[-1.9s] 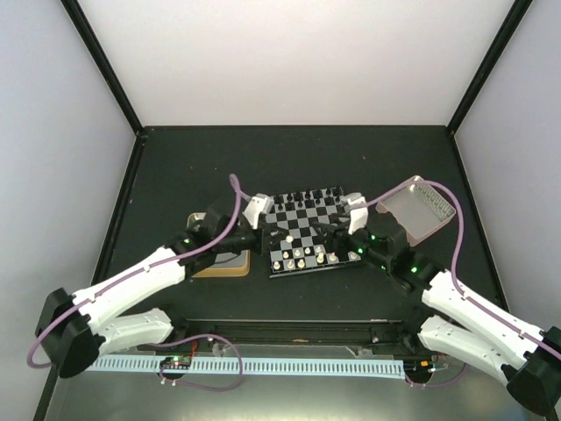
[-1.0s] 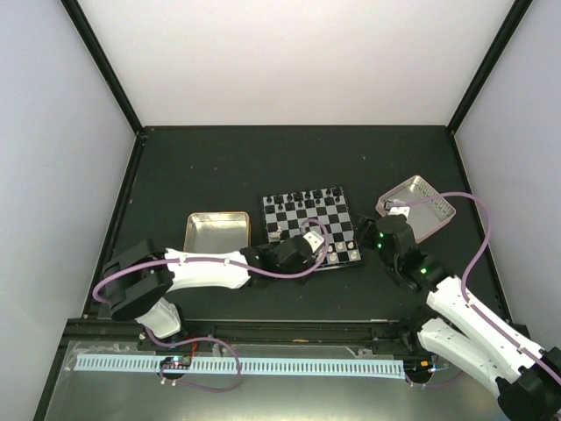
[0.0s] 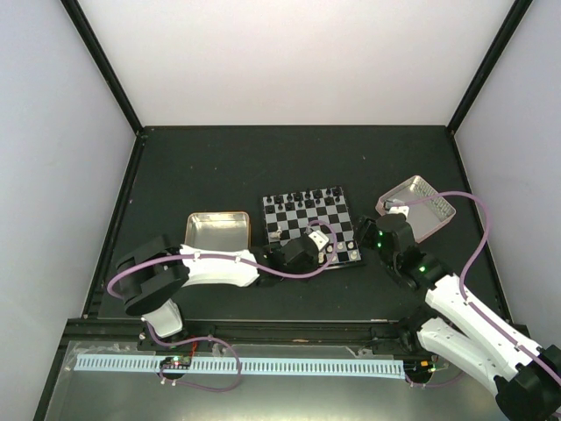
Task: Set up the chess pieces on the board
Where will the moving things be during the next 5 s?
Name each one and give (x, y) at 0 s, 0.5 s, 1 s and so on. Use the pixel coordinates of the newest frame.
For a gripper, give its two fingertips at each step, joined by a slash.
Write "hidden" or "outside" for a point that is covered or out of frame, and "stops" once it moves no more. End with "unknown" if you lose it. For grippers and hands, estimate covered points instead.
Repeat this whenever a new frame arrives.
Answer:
robot's left gripper: (311, 254)/(316, 258) (310, 253)/(315, 258) (294, 224)/(305, 230) (236, 212)/(252, 213) (217, 213)/(234, 213) (217, 216)/(234, 216) stops
robot's right gripper: (357, 217)/(378, 223) (357, 217)/(378, 223) (343, 222)/(363, 225) (289, 221)/(306, 217) (270, 231)/(283, 227) (280, 235)/(291, 232) (281, 239)/(292, 235) (276, 237)/(287, 231) (275, 244)/(286, 237) (276, 246)/(284, 240) (276, 242)/(280, 239)

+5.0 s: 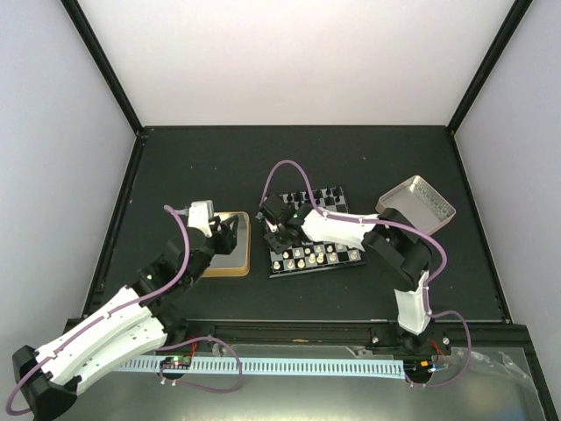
robot's left gripper: (219, 218)/(236, 217) (233, 227)/(251, 226) (259, 228)/(272, 228) (268, 225)/(273, 226) (272, 225)/(272, 225) (271, 228)/(272, 228) (319, 248)/(320, 249) (341, 261)/(342, 262) (341, 258)/(342, 259) stops
robot's right gripper: (276, 241)/(280, 238) (278, 235)/(282, 233) (276, 228)/(280, 225) (273, 230)/(277, 226) (272, 231)/(278, 225) (303, 218)/(321, 212) (374, 208)/(394, 215) (403, 217)/(421, 228) stops

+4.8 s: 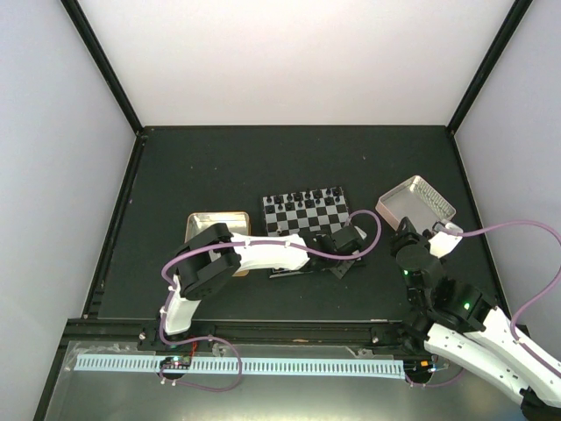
robot's left gripper: (341, 256)/(344, 258) (341, 255)/(343, 257) (341, 254)/(347, 260) (336, 237)/(346, 244) (279, 225)/(294, 230) (272, 232)/(283, 234) (275, 231)/(284, 233) (278, 231)/(282, 232) (294, 230)/(297, 231) (302, 237)/(304, 239) (303, 235)/(303, 238)
robot's right gripper: (405, 219)/(425, 231) (403, 219)/(424, 231) (403, 219)/(424, 231) (402, 219)/(424, 231) (367, 217)/(390, 224) (348, 219)/(370, 224) (348, 217)/(370, 223) (345, 217)/(367, 222) (316, 221)/(334, 223) (303, 217)/(311, 217) (300, 226)/(303, 226)

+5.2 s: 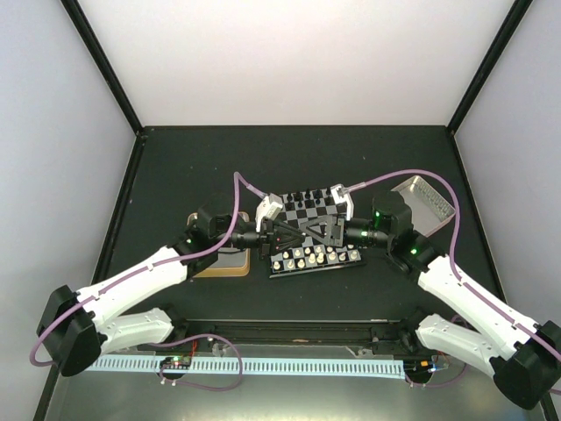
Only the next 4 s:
white pawn: (303, 234) (303, 234) (290, 237) hidden hidden hidden hidden (276, 255) (276, 255)
robot's left gripper: (302, 235)/(303, 237) (295, 224)/(301, 235) (234, 209)/(255, 212) (203, 208)/(227, 207) (200, 209)/(225, 208) (201, 210)/(227, 209) (203, 211)/(229, 210) (203, 212)/(234, 216) (175, 208)/(208, 220)
robot's right gripper: (301, 227)/(302, 227) (302, 225)/(302, 225) (288, 228)/(289, 228) (268, 243)/(269, 242) (272, 249)/(273, 248) (269, 251)/(276, 247) (265, 244)/(276, 238) (313, 229)/(340, 225) (385, 227)/(423, 228)

